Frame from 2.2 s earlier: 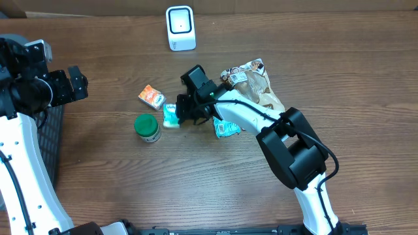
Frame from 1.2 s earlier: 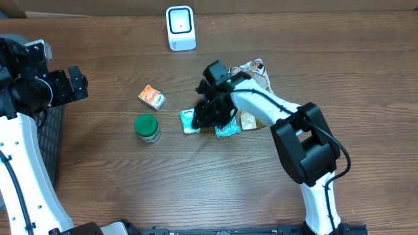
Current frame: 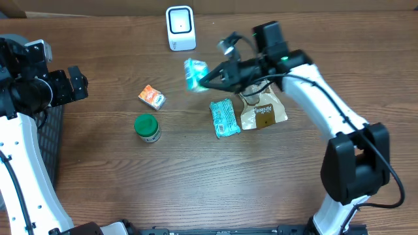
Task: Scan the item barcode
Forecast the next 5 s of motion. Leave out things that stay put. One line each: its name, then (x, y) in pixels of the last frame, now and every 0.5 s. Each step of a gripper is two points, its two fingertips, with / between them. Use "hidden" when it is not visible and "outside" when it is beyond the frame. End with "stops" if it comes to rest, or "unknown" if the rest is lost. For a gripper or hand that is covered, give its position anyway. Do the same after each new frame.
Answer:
small teal tissue pack: (196, 74) (198, 45) (199, 16) (192, 10) (186, 14) (183, 24) (203, 51) (238, 89) (245, 107) (240, 108) (240, 108)
robot's right gripper: (203, 84)/(203, 84) (215, 80)/(215, 80) (207, 30)/(207, 30) (198, 11)/(198, 11) (196, 22)/(196, 21) (192, 30)/(192, 29) (205, 40)/(205, 40) (257, 95)/(258, 95) (254, 102)/(271, 104) (252, 90)/(269, 92) (251, 84)/(271, 86)

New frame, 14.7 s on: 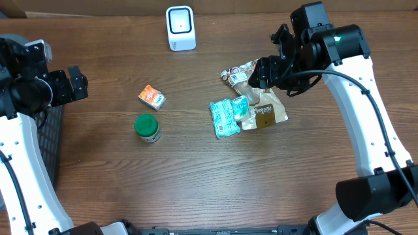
small orange tissue pack: (152, 97) (152, 97) (152, 97) (152, 97) (152, 97) (152, 97) (163, 101) (175, 105) (183, 108) (183, 106) (182, 99)
robot's right gripper: (251, 84)/(274, 85) (251, 84)/(274, 85) (231, 79)/(255, 77) (182, 77)/(205, 72) (155, 86)/(171, 80) (157, 96)/(167, 92) (166, 105)/(166, 105) (200, 96)/(200, 96) (187, 110)/(198, 104) (176, 129)/(177, 129) (194, 97)/(195, 97)

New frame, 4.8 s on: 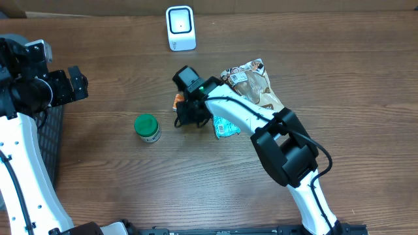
small orange tissue pack: (182, 104) (181, 92) (181, 82) (181, 78) (180, 73) (184, 66) (192, 69) (200, 57) (204, 42) hidden (178, 18)
robot's right gripper: (188, 117)/(188, 117) (197, 81)/(204, 80) (186, 86)/(198, 86) (185, 93)/(186, 93) (190, 92)/(190, 92) (196, 76)/(196, 76) (199, 78)/(199, 78) (212, 76)/(212, 76) (215, 31)/(215, 31) (196, 6)/(196, 6) (189, 21)/(189, 21)

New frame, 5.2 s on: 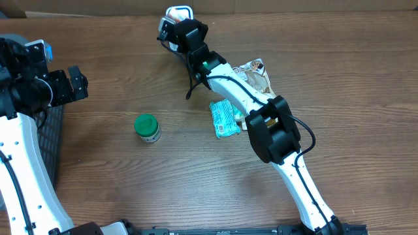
robot's right gripper: (189, 26)/(189, 25) (191, 26)/(191, 26) (204, 33)/(204, 32) (256, 68)/(257, 68) (269, 104)/(276, 105) (255, 99)/(268, 100) (206, 113)/(223, 108) stops

